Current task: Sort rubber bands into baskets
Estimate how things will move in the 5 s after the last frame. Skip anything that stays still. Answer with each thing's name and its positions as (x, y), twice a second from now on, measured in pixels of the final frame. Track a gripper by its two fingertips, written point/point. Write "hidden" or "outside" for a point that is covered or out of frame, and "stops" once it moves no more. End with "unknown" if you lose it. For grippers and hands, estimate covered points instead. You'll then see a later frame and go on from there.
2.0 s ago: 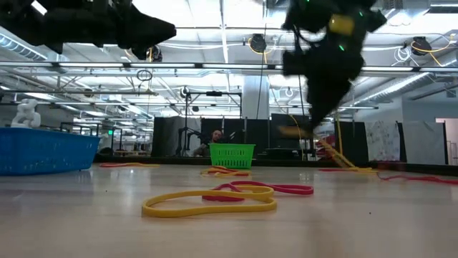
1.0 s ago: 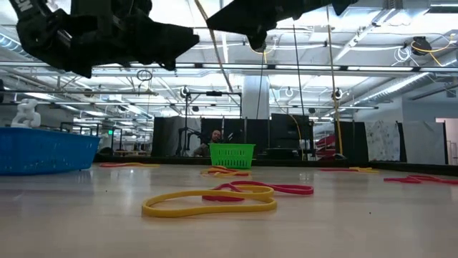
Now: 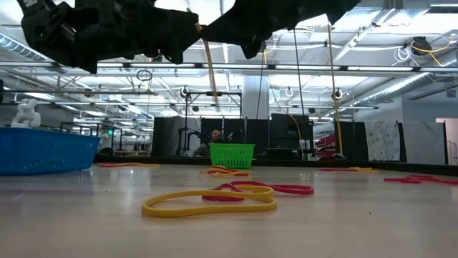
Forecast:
yellow rubber band: (207, 64) (202, 52) (162, 54) (60, 112) (29, 130) hidden hidden hidden hidden hidden hidden
robot's left gripper: (207, 27)/(197, 18) (203, 21)/(203, 21) (161, 30)/(161, 30) (75, 92)/(76, 92) (45, 126)/(45, 125) (36, 130)/(36, 127) outside (40, 101)/(34, 90) (175, 40)/(172, 35) (186, 69)/(185, 68) (184, 79)/(182, 79)
robot's right gripper: (202, 36)/(202, 36) (203, 37)/(203, 37) (217, 62)/(217, 66) (228, 76)/(227, 80) (228, 76)/(227, 80) (228, 76)/(227, 80) (228, 76)/(227, 80) (228, 76)/(227, 80) (282, 122)/(281, 122) (345, 150)/(348, 148) (351, 167)/(357, 166)

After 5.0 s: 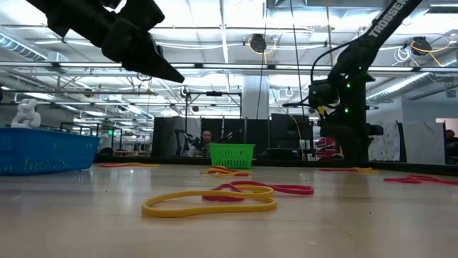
yellow rubber band: (364, 170) (365, 169) (358, 164) (321, 150) (263, 130) (254, 113) (245, 95) (233, 94) (233, 99) (203, 98) (154, 88)
robot's left gripper: (184, 79)/(182, 79) (183, 80)/(181, 79) (183, 80)/(181, 79) (186, 75)/(184, 75) (207, 52)/(203, 50) (224, 67)/(221, 65) (244, 60)/(234, 49) (248, 62)/(240, 53) (243, 65)/(243, 65) (222, 66)/(222, 66) (121, 66)/(121, 66)
robot's right gripper: (351, 167)/(357, 166) (357, 172)/(358, 171) (349, 156)/(349, 156) (313, 140)/(313, 140) (256, 93)/(256, 93) (242, 48)/(242, 48) (239, 46)/(239, 46) (232, 38)/(232, 38) (232, 38)/(232, 38) (236, 65)/(234, 72) (242, 73)/(239, 80)

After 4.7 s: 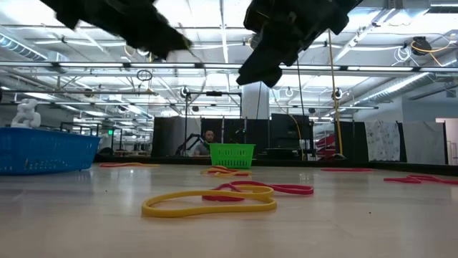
yellow rubber band: (190, 75) (131, 96) (72, 118) hidden hidden hidden hidden hidden hidden hidden hidden
robot's left gripper: (188, 45)/(188, 45) (82, 89)/(82, 89) (43, 91)/(43, 91) (23, 97)/(23, 97) (55, 95)/(55, 95) (53, 107)/(50, 104) (131, 80)/(128, 76) (166, 47)/(163, 43) (162, 53)/(158, 50) (161, 56)/(157, 52) (161, 58)/(157, 54)
robot's right gripper: (241, 73)/(239, 81) (243, 73)/(239, 81) (243, 73)/(239, 80) (243, 74)/(240, 81) (243, 74)/(240, 81) (244, 74)/(240, 82) (257, 92)/(252, 99) (257, 108)/(251, 111) (240, 141)/(234, 141) (230, 174)/(224, 171) (244, 175)/(244, 175)

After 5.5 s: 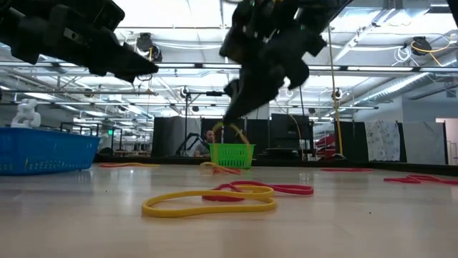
yellow rubber band: (227, 149) (198, 111) (209, 99) (205, 111) (190, 111) (187, 114) (185, 117) (182, 120) (85, 90) (53, 112) (54, 117)
robot's left gripper: (157, 69)/(152, 66) (154, 66)/(148, 63) (155, 45)/(149, 41) (170, 55)/(164, 51) (187, 73)/(171, 64) (198, 74)/(186, 66) (193, 70)/(192, 70) (175, 66)/(175, 66) (104, 43)/(104, 43) (56, 75)/(56, 74) (55, 79)/(55, 79)
robot's right gripper: (226, 123)/(226, 123) (200, 52)/(200, 52) (200, 52)/(200, 52) (200, 53)/(200, 53) (201, 53)/(201, 53) (202, 56)/(202, 56) (204, 57)/(204, 57) (216, 70)/(213, 73) (225, 82)/(221, 84) (228, 88)/(225, 91) (228, 88)/(225, 91)

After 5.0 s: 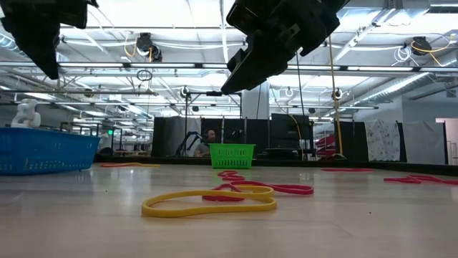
yellow rubber band: (135, 165) (135, 165) (135, 165) (135, 165) (135, 165) (135, 165) (134, 165) (137, 160) (143, 154) (106, 120) (63, 104)
robot's left gripper: (55, 79)/(55, 79) (53, 81)/(52, 81) (55, 83)/(51, 80) (113, 77)/(112, 75) (137, 134)/(137, 135) (138, 159)/(138, 161) (138, 164)/(138, 165) (135, 169)/(135, 169) (149, 148)/(149, 148) (136, 101)/(136, 101) (69, 80)/(69, 80)
robot's right gripper: (228, 88)/(225, 91) (228, 88)/(225, 91) (228, 88)/(225, 91) (225, 85)/(222, 88) (223, 84)/(220, 86) (239, 98)/(235, 100) stops

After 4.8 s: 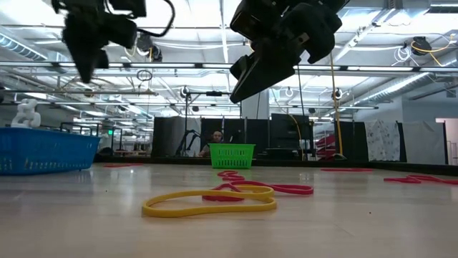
yellow rubber band: (83, 100) (34, 112) hidden hidden hidden hidden hidden hidden hidden hidden hidden
yellow rubber band: (210, 201) (210, 201) (210, 201) (210, 201) (210, 201) (210, 201) (220, 204) (237, 209) (236, 150) (219, 101) (230, 102)
robot's left gripper: (85, 82)/(85, 82) (42, 96)/(42, 96) (31, 114)/(29, 113) (19, 110)/(15, 107) (63, 90)/(54, 84) (118, 16)/(106, 6) (124, 20)/(114, 11) (123, 21)/(113, 13) (144, 44)/(134, 38) (197, 47)/(189, 41) (196, 57)/(196, 56)
robot's right gripper: (237, 97)/(234, 100) (237, 97)/(234, 100) (236, 97)/(233, 99) (237, 95)/(234, 98) (282, 52)/(271, 59) (271, 132)/(257, 134) (270, 170)/(257, 168) (271, 220)/(265, 218) (250, 84)/(250, 84) (219, 30)/(219, 30) (224, 38)/(223, 38)

